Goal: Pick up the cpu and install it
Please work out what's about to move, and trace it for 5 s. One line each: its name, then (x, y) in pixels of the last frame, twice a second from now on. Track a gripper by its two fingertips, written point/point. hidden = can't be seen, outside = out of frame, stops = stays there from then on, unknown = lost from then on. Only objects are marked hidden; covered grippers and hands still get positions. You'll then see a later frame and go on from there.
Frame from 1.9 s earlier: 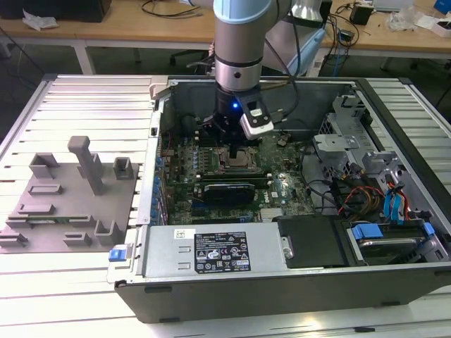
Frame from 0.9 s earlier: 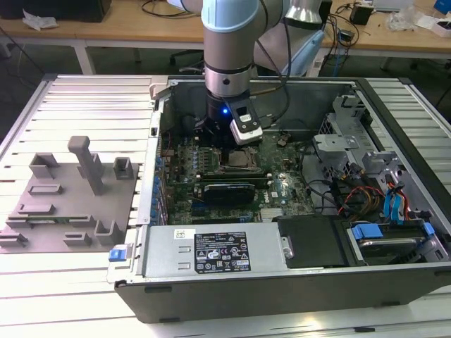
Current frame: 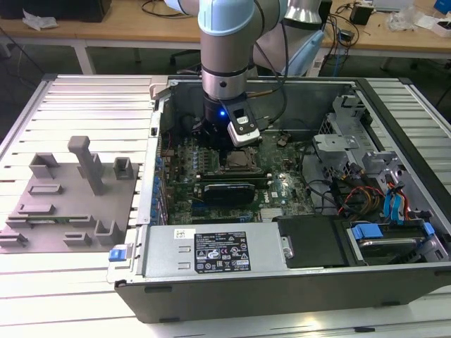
gripper: (224, 163)/(223, 163) (224, 163)/(223, 163) (224, 162)/(224, 162) (224, 161)/(224, 161) (224, 158)/(224, 158) (230, 157)/(230, 157) (239, 157)/(238, 157) (239, 157)/(239, 157) (239, 153)/(239, 153) (240, 146)/(240, 146) (240, 143)/(240, 143)

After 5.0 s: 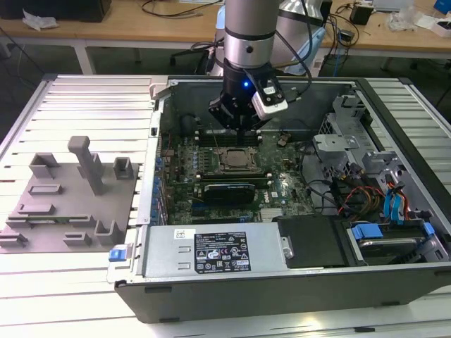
gripper: (240, 143)/(240, 143) (240, 143)/(240, 143) (240, 143)/(240, 143) (240, 143)/(240, 143) (227, 143)/(227, 143) (216, 144)/(216, 144) (208, 143)/(208, 143) (207, 138)/(207, 138) (207, 134)/(206, 134) stops

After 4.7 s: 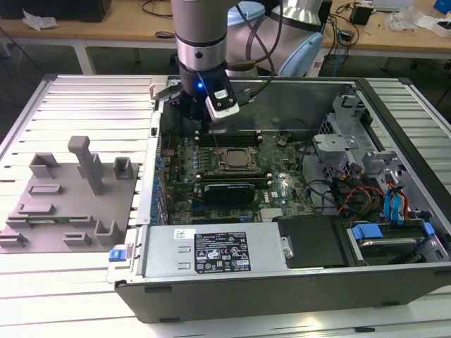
metal socket locking lever: (214, 137) (219, 136) (225, 137) (233, 141) stops
gripper: (206, 132)/(206, 132) (213, 132)/(213, 132) (227, 132)/(227, 132) (228, 134)/(228, 134) (229, 137)/(229, 137) (231, 137)/(231, 137) (234, 139)/(234, 139) stops

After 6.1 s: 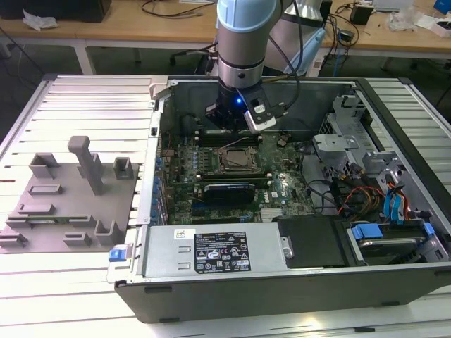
gripper: (235, 139)/(235, 139) (235, 141)/(235, 141) (236, 142)/(236, 142) (240, 143)/(239, 143) (240, 143)/(239, 143) (240, 143)/(240, 143) (240, 144)/(239, 144) (238, 144)/(238, 144) (238, 143)/(237, 143) (238, 146)/(238, 146) (239, 147)/(239, 147)

